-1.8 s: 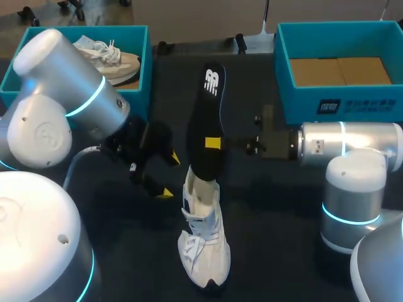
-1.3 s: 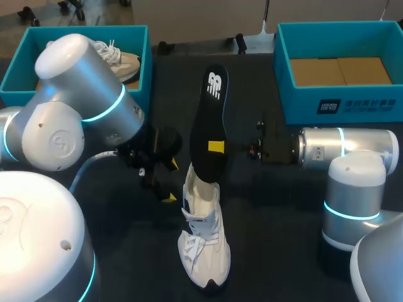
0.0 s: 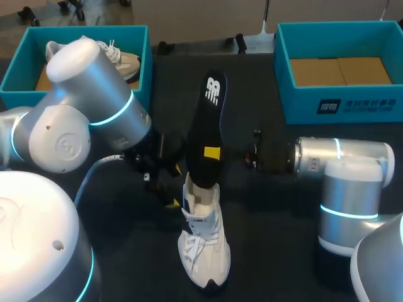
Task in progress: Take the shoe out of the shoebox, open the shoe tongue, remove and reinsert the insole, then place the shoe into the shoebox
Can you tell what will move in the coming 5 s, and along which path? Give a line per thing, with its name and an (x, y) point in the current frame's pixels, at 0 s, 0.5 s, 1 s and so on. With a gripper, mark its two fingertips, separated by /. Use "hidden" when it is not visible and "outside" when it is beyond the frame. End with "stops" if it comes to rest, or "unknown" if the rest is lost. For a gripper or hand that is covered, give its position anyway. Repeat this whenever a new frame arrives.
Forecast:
black insole: (207, 133) (201, 134) (202, 135) (204, 137) (204, 139) (205, 143) (205, 146) (206, 153) (205, 160) (204, 165) (202, 168)
robot's right gripper: (205, 152)/(205, 152) (198, 153)/(199, 153) (199, 155)/(199, 155) (203, 158)/(203, 157) (202, 159)/(202, 159) (203, 163)/(203, 162) (203, 165)/(203, 165) (204, 173)/(204, 172) (205, 182)/(205, 181) (203, 187)/(203, 187) (202, 190)/(202, 189)

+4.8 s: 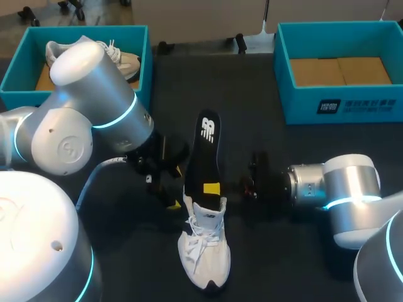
black insole: (204, 167) (198, 168) (197, 166) (199, 165) (200, 165) (200, 165) (201, 174) (203, 184) (203, 187) stops
robot's right gripper: (204, 190)/(203, 190) (199, 190)/(199, 188) (198, 188)/(197, 185) (196, 183)/(195, 180) (194, 174)/(193, 171) (192, 168)/(192, 167) (195, 178)/(195, 178) (197, 187)/(197, 187) (195, 192)/(195, 190) (190, 183)/(191, 179) (192, 170)/(192, 170)

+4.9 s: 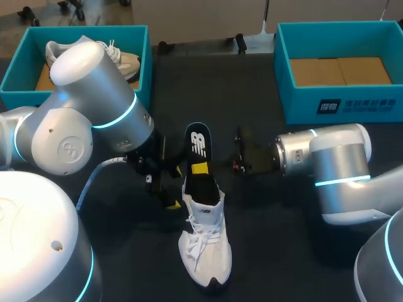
black insole: (203, 186) (203, 195) (204, 202) (204, 203) (204, 206) (203, 213) (204, 215) (205, 216) (205, 221) stops
robot's right gripper: (192, 170)/(192, 170) (193, 181)/(193, 181) (194, 193)/(194, 193) (190, 187)/(191, 184) (192, 174)/(192, 174) (191, 189)/(191, 189) (189, 192)/(191, 190) (191, 181)/(193, 179) (193, 188)/(193, 188) (191, 192)/(193, 191) (191, 185)/(194, 183)

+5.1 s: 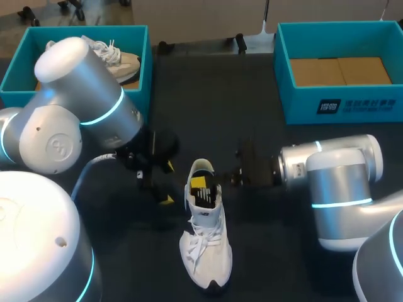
robot's left gripper: (170, 174)/(170, 201) (157, 167)/(157, 194) (148, 161)/(150, 187) (134, 150)/(138, 176) (118, 136)/(118, 162) (89, 113)/(83, 139) (58, 89)/(45, 115) (54, 86)/(41, 110) stops
robot's right gripper: (191, 184)/(194, 182) (197, 175)/(200, 173) (207, 166)/(211, 165) (218, 153)/(224, 154) (217, 138)/(226, 139) (208, 129)/(220, 130) (191, 134)/(205, 136) (181, 150)/(181, 150) (175, 154)/(175, 154) (186, 171)/(186, 171) (200, 179)/(200, 179)

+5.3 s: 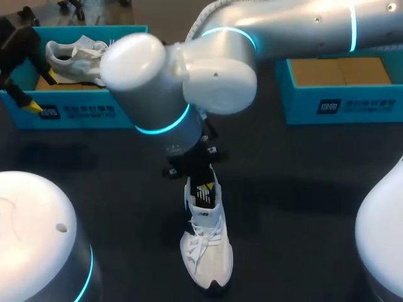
robot's right gripper: (209, 188)/(209, 188) (209, 196)/(209, 196) (208, 196)/(208, 196) (210, 196)/(210, 196) (211, 193)/(211, 193) (207, 192)/(207, 192) (204, 191)/(204, 191) (200, 188)/(200, 188) (192, 193)/(192, 193) (197, 196)/(197, 196) (201, 194)/(201, 194)

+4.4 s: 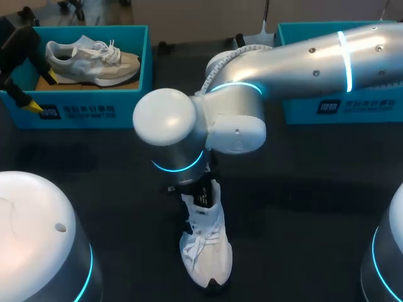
robot's right gripper: (196, 197)/(196, 197) (200, 193)/(200, 193) (204, 203)/(207, 202) (191, 207)/(219, 201) (188, 206)/(223, 198) (189, 210)/(224, 201) (189, 220)/(225, 208) (188, 236)/(224, 220) (195, 242)/(214, 230) (199, 232)/(211, 225) (199, 227)/(210, 221)

